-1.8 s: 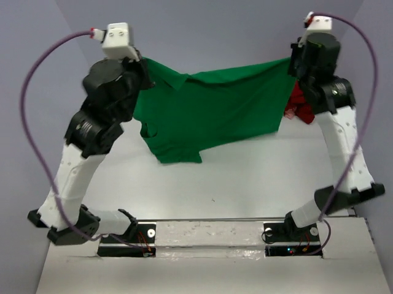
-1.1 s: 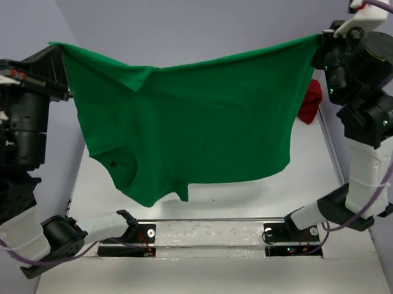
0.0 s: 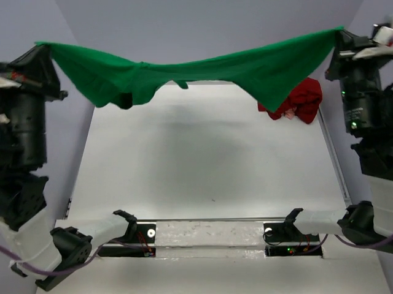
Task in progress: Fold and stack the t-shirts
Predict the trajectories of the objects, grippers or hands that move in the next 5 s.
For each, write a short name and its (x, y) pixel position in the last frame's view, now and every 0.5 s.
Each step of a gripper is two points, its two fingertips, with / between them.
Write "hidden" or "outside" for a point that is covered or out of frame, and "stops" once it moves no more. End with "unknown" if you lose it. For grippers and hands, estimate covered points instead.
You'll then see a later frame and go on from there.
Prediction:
green t-shirt: (196, 70) (187, 146) (192, 109) (197, 61) (206, 61) (190, 138) (192, 157) (193, 153) (194, 150) stops
robot's left gripper: (53, 39)/(53, 39) (49, 63)/(49, 63) (118, 12)/(118, 12) (113, 20)/(113, 20) (94, 21)/(94, 21) (46, 68)/(46, 68) (112, 74)/(112, 74) (146, 93)/(146, 93) (144, 80)/(144, 80) (147, 83)/(147, 83) (148, 89)/(148, 89)
robot's right gripper: (338, 25)/(338, 25) (331, 52)/(331, 52) (282, 10)/(282, 10) (284, 14)/(284, 14) (322, 19)/(322, 19) (337, 53)/(337, 53) (290, 81)/(290, 81) (243, 101)/(243, 101) (245, 76)/(245, 76) (243, 82)/(243, 82) (248, 82)/(248, 82)

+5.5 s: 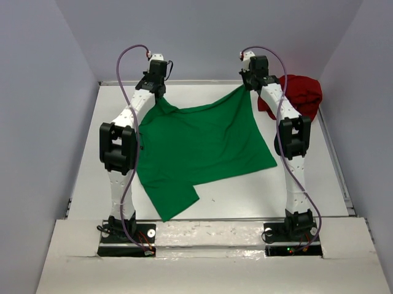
green t-shirt: (196, 149) (197, 150) (196, 150) (196, 151) (196, 151) (196, 154) (196, 157) stops
robot's left gripper: (153, 89)/(153, 89) (160, 98)/(160, 98) (142, 98)/(142, 98) (136, 110)/(136, 110) (131, 114)/(131, 114) (131, 125)/(131, 125) (136, 128)/(136, 128) (136, 130)/(136, 130) (138, 135)/(138, 135) (138, 142)/(142, 141) (132, 146)/(152, 140)
robot's right gripper: (248, 84)/(248, 84) (250, 94)/(250, 94) (255, 88)/(255, 88) (257, 92)/(257, 92) (259, 96)/(259, 96) (260, 98)/(260, 98) (259, 106)/(259, 106) (256, 115)/(256, 115) (259, 120)/(259, 120) (258, 122)/(258, 122) (254, 124)/(268, 122)

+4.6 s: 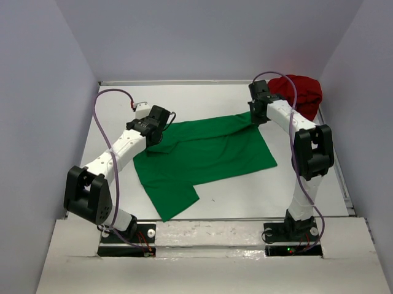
green t-shirt: (196, 157) (196, 157) (196, 157) (196, 157) (196, 157) (196, 157) (196, 157) (195, 157) (194, 157) (191, 157) (188, 156)
robot's left gripper: (134, 144)/(147, 141) (133, 141)/(153, 135) (151, 126)/(151, 126) (147, 124)/(147, 124) (143, 122)/(145, 121) (139, 126)/(144, 124) (139, 128)/(143, 127) (137, 131)/(137, 131) (133, 134)/(133, 134) (128, 126)/(128, 126) (126, 128)/(126, 128)
robot's right gripper: (259, 123)/(259, 123) (255, 122)/(269, 121) (249, 103)/(249, 103) (245, 110)/(245, 110) (248, 102)/(248, 102) (248, 105)/(248, 105) (247, 106)/(247, 106) (247, 107)/(247, 107) (246, 108)/(246, 108) (244, 109)/(244, 109) (238, 116)/(238, 116)

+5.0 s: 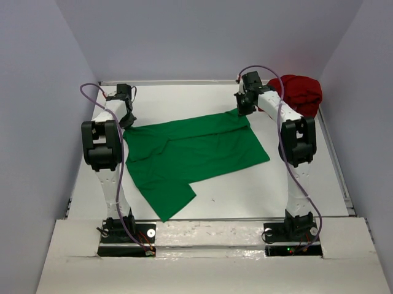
green t-shirt: (188, 156) (188, 156) (188, 155) (190, 151) (191, 148) (190, 146) stops
robot's left gripper: (126, 128)/(126, 128) (127, 128)/(127, 128) (128, 125)/(128, 125) (132, 120)/(132, 120) (134, 112)/(134, 112) (135, 107)/(135, 107) (124, 111)/(140, 106) (113, 98)/(130, 91) (126, 89)/(147, 83) (130, 135)/(150, 126) (135, 150)/(154, 141)
robot's right gripper: (238, 116)/(238, 116) (234, 118)/(234, 118) (236, 120)/(236, 120) (241, 118)/(241, 118) (244, 118)/(244, 118) (244, 118)/(244, 118) (244, 117)/(244, 117) (244, 117)/(244, 117) (244, 102)/(253, 101) (249, 139)/(262, 140) (247, 149)/(258, 152)

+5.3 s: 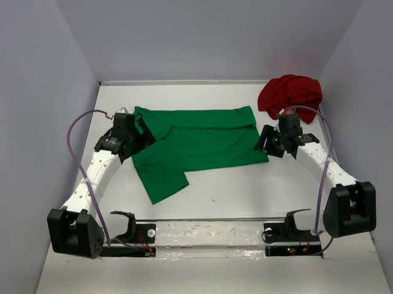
green t-shirt: (190, 145) (190, 145) (190, 145) (190, 145) (190, 145) (190, 145) (190, 145) (191, 141) (188, 136) stops
robot's left gripper: (135, 151)/(153, 140) (141, 158)/(158, 148) (144, 152)/(150, 150) (162, 129)/(162, 129) (167, 128)/(167, 128) (164, 132)/(164, 132) (166, 130)/(166, 130) (167, 126)/(167, 126) (163, 120)/(163, 120) (158, 119)/(158, 119) (147, 104)/(150, 103)
robot's right gripper: (253, 149)/(264, 153) (254, 151)/(264, 156) (256, 146)/(256, 146) (231, 129)/(231, 129) (235, 126)/(235, 126) (236, 124)/(236, 124) (236, 129)/(236, 129) (234, 126)/(234, 126) (232, 121)/(232, 121) (233, 121)/(233, 121) (236, 116)/(236, 116)

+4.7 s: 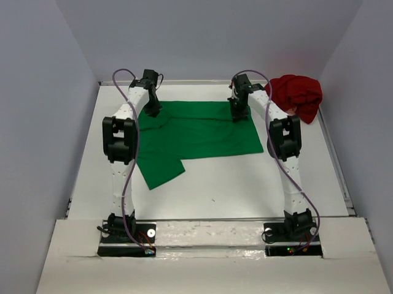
robot's left gripper: (155, 117)/(155, 117) (144, 105)/(152, 102) (138, 149)/(155, 142) (141, 165)/(156, 159) (137, 187)/(151, 181) (142, 191)/(156, 187) (146, 191)/(158, 187) (148, 189)/(158, 186) (153, 187)/(156, 186) (154, 187)/(156, 186) (155, 185)/(155, 185)
robot's right gripper: (234, 121)/(234, 121) (236, 111)/(239, 111) (239, 136)/(253, 136) (240, 136)/(254, 137) (240, 136)/(254, 136) (240, 135)/(254, 135) (241, 133)/(255, 133) (242, 133)/(257, 133) (243, 132)/(258, 132) (243, 142)/(257, 145) (249, 149)/(259, 152)

